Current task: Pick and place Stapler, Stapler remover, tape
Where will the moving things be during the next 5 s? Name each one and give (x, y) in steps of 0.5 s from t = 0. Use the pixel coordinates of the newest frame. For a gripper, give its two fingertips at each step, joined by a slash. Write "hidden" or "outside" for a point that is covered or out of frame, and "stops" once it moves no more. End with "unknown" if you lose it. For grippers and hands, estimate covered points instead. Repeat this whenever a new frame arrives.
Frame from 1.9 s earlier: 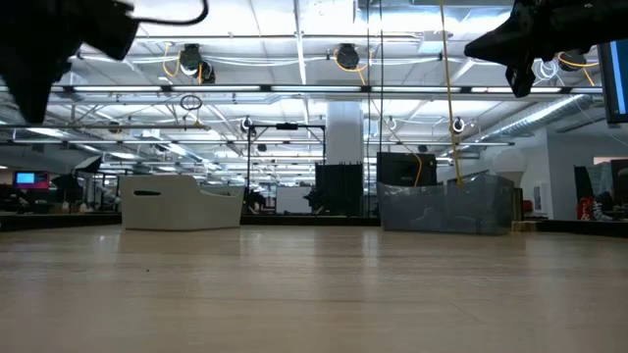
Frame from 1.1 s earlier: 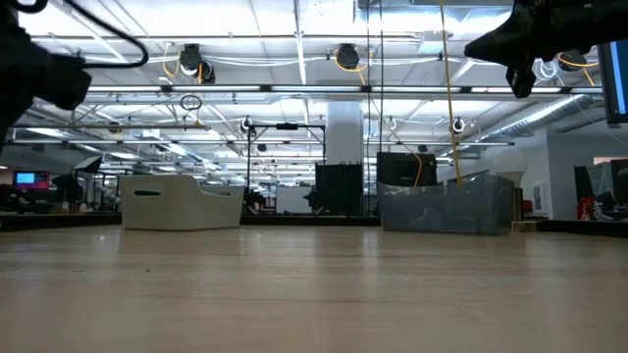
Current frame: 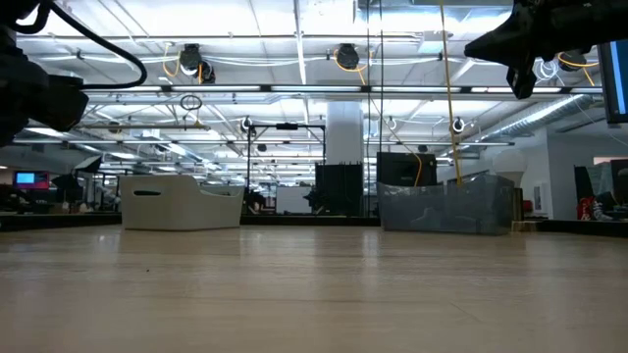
translucent purple staple remover: hidden hidden hidden hidden hidden (18, 227) (113, 142) (209, 58) (266, 8) hidden hidden
robot's left gripper: outside outside outside outside outside (13, 220)/(14, 220) (117, 178)/(117, 178) (250, 46)/(250, 45) (258, 8)/(258, 8) outside outside
robot's right gripper: (464, 52)/(463, 54) (464, 52)/(463, 54) (464, 52)/(463, 54) (464, 52)/(463, 54) (464, 52)/(463, 54) (463, 53)/(463, 56) (461, 56)/(461, 58) (441, 24)/(440, 27) outside/(381, 7) outside outside

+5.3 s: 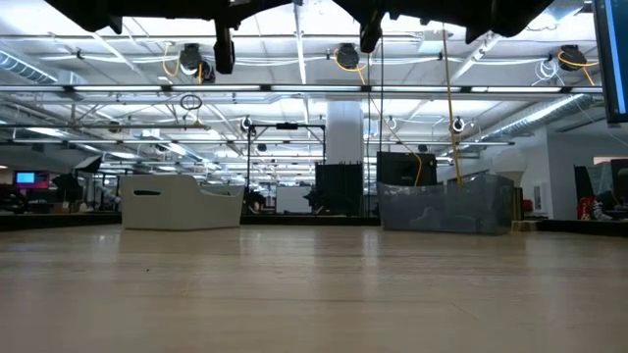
translucent purple staple remover: hidden hidden hidden hidden hidden hidden (327, 26) (416, 119) (448, 175) (452, 186) (455, 198)
robot's left gripper: outside outside outside outside outside (292, 1)/outside (291, 15)/outside (285, 48)/(287, 26) stops
robot's right gripper: outside outside outside outside outside outside (323, 13)/(323, 15) (406, 107)/(406, 108) (441, 166)/(441, 166) (463, 197)/(463, 197) (460, 211)/(460, 211)

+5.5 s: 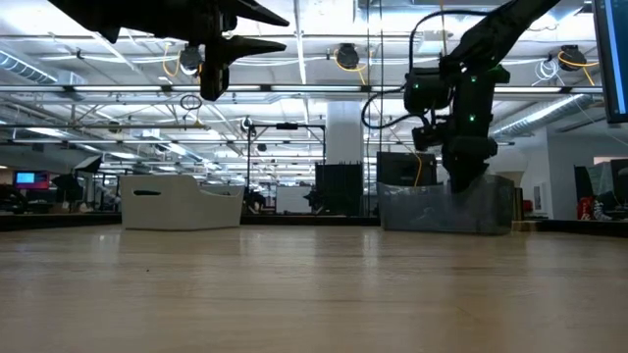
robot's left gripper: (286, 46)/(288, 25) outside outside outside (155, 26)/(147, 8) (168, 46)/(161, 31) (162, 59)/(156, 44) (165, 85)/(160, 73) (166, 86)/(164, 76) (157, 93)/(152, 83) (157, 91)/(152, 82)
robot's right gripper: (459, 208)/(458, 207) (445, 131)/(447, 133) (458, 80)/(460, 85) (467, 76)/(469, 82) (486, 59)/(487, 65) (474, 76)/(473, 83) (501, 66)/(501, 74) (472, 119)/(473, 126) (476, 127)/(477, 133) (484, 134)/(486, 139) (484, 133)/(486, 137)

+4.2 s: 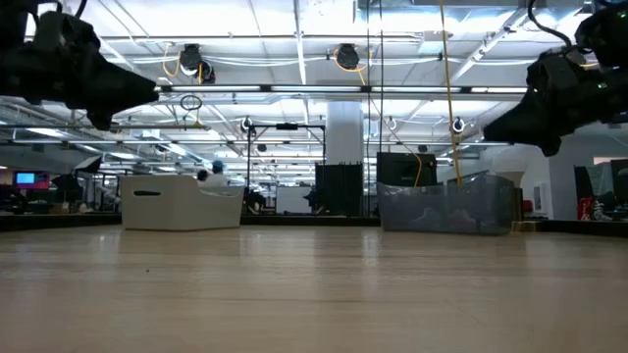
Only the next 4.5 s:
robot's right gripper: (485, 135)/(486, 141) (484, 133)/(486, 138) (483, 131)/(485, 135) (481, 123)/(482, 127) stops

